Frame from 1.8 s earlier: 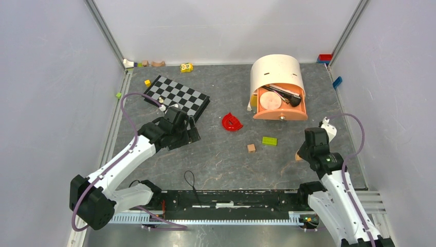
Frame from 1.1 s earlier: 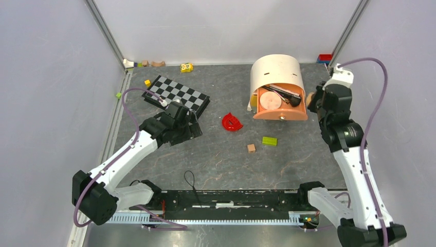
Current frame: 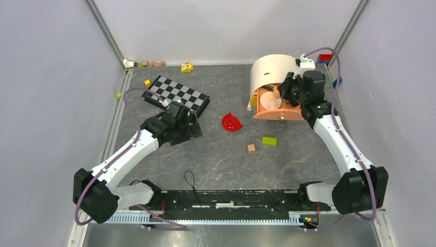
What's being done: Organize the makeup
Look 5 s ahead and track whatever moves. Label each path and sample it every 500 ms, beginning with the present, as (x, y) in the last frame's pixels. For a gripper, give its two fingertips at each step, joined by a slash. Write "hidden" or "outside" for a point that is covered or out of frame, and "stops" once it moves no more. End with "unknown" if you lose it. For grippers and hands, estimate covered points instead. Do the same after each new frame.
thin black loop tool: (193, 186) (193, 186) (193, 186) (193, 186) (193, 186) (193, 186) (193, 186) (193, 186) (195, 183) (205, 172) (227, 158)
robot's left gripper: (183, 140)/(201, 134) (183, 140)/(201, 134) (184, 139)/(202, 133) (172, 144)/(190, 137) (178, 178)/(197, 172) (180, 190)/(196, 184) (191, 190)/(199, 187) (193, 190)/(195, 189) (194, 188)/(195, 187) (205, 174)/(205, 174) (226, 153)/(227, 153)
robot's right gripper: (280, 87)/(282, 87) (274, 86)/(284, 87) (283, 83)/(296, 83) (287, 97)/(301, 96) (278, 119)/(290, 117) (274, 128)/(286, 126) (274, 128)/(286, 126) (274, 130)/(286, 128) (274, 131)/(286, 129) (275, 132)/(288, 130) (265, 138)/(275, 132)

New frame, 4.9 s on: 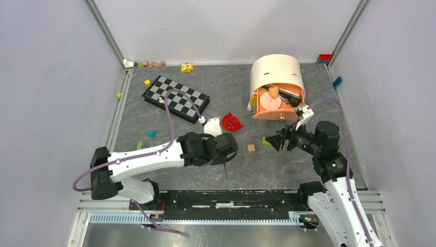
thin black loop tool: (224, 162) (245, 125) hidden hidden hidden hidden hidden hidden (275, 102) stops
robot's left gripper: (223, 157)/(224, 157) (245, 117)/(246, 117) (267, 99)/(268, 100) (277, 95)/(278, 96) (285, 99)/(285, 100) (280, 93)/(281, 95) (279, 91)/(281, 97) (276, 83)/(281, 92) (237, 91)/(248, 99) (183, 112)/(199, 113) (175, 119)/(191, 118)
robot's right gripper: (266, 137)/(276, 132) (285, 121)/(300, 117) (307, 119)/(326, 119) (315, 122)/(335, 122) (315, 124)/(335, 124) (314, 124)/(335, 124) (313, 124)/(334, 124) (309, 125)/(329, 126) (299, 127)/(317, 127) (289, 135)/(306, 135) (285, 139)/(301, 138)

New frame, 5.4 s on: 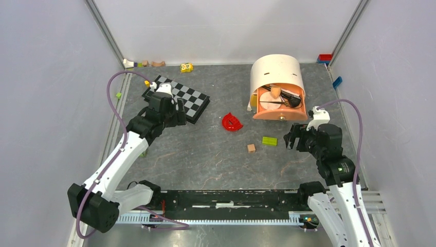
thin black loop tool: (275, 102) (275, 102) (275, 102) (275, 101) (275, 99) (274, 96) (274, 93) hidden hidden hidden hidden
orange drawer of cream makeup organizer: (280, 104) (280, 104) (280, 104) (279, 103) (279, 101) (278, 98) (278, 95) (277, 92) stops
robot's right gripper: (285, 136)/(301, 136) (282, 131)/(297, 131) (278, 127)/(292, 127) (275, 120)/(287, 120) (274, 117)/(285, 116) (272, 112)/(283, 111) (270, 109)/(282, 109) (268, 101)/(280, 101) (268, 96)/(280, 98) (269, 91)/(281, 98) (268, 91)/(281, 98)

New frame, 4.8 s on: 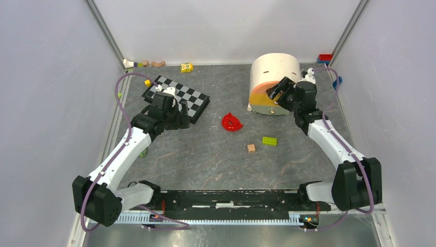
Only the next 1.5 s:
robot's left gripper: (171, 123)/(188, 122) (171, 123)/(188, 122) (166, 121)/(185, 119) (158, 130)/(178, 127)
robot's right gripper: (269, 90)/(281, 98) (269, 95)/(283, 98) (277, 117)/(295, 118) (278, 133)/(296, 134)

